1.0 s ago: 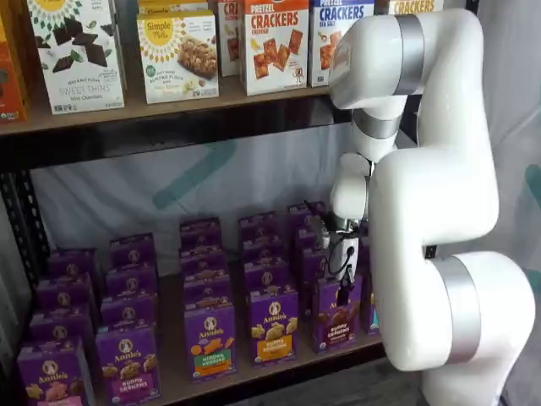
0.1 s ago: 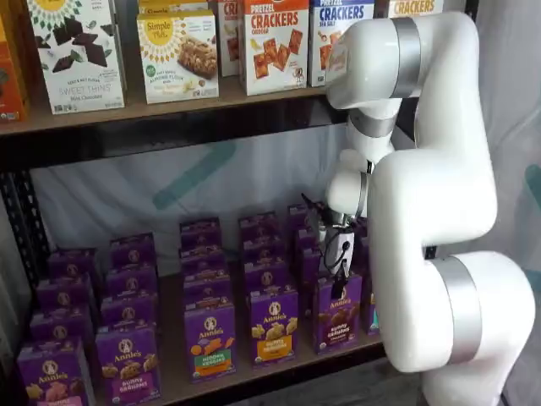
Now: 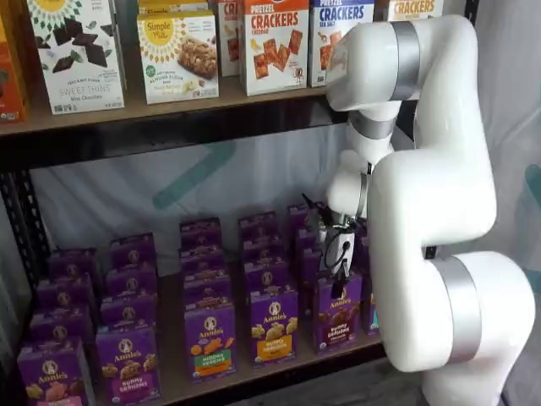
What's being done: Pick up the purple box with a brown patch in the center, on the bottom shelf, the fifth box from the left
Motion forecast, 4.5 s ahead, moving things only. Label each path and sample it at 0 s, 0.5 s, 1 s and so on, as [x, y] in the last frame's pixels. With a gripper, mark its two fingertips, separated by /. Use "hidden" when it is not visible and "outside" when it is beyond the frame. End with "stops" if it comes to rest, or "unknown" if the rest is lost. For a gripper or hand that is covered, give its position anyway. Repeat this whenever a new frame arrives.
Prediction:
robot gripper: [336, 299]/[334, 293] [337, 300]/[334, 290] [339, 304]/[334, 290] [339, 308]/[333, 293] [338, 309]/[333, 296] [336, 309]/[334, 299] [336, 309]/[334, 299] [336, 308]/[333, 299] [335, 308]/[332, 299] [337, 312]/[334, 303]

